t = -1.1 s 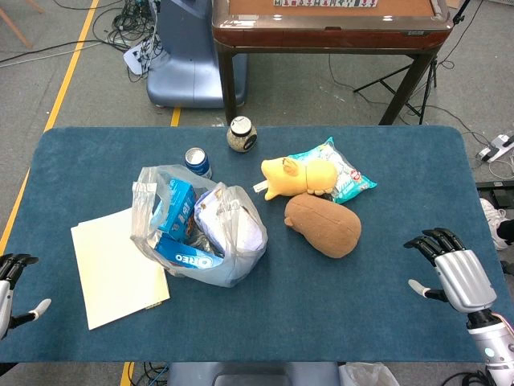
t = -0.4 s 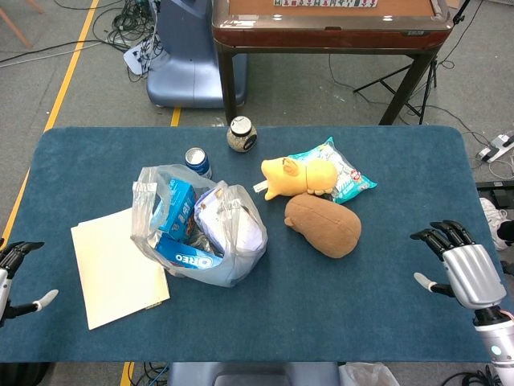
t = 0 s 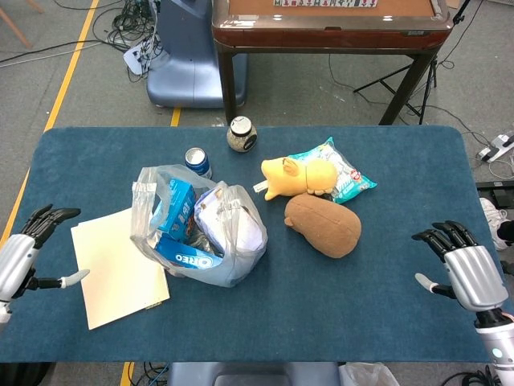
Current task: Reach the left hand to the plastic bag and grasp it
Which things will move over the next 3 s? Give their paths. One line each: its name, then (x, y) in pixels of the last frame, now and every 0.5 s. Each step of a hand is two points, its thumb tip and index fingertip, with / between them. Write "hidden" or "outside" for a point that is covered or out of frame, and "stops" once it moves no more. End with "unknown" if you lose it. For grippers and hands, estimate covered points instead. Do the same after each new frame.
translucent plastic bag of groceries: (201, 227) (200, 227) (208, 228) (212, 230) (216, 234) (222, 237) (226, 239)
left robot hand: (88, 271)/(80, 211) (135, 265)/(143, 206) (169, 261)/(193, 209) (201, 266)/(228, 222) (221, 265)/(254, 233) (232, 259)/(273, 238) (242, 263)/(275, 252)
right robot hand: (416, 275)/(412, 237) (419, 277)/(415, 239) (422, 278)/(419, 240) (428, 280)/(425, 242) (430, 281)/(429, 243) (433, 280)/(432, 242) (435, 280)/(434, 242)

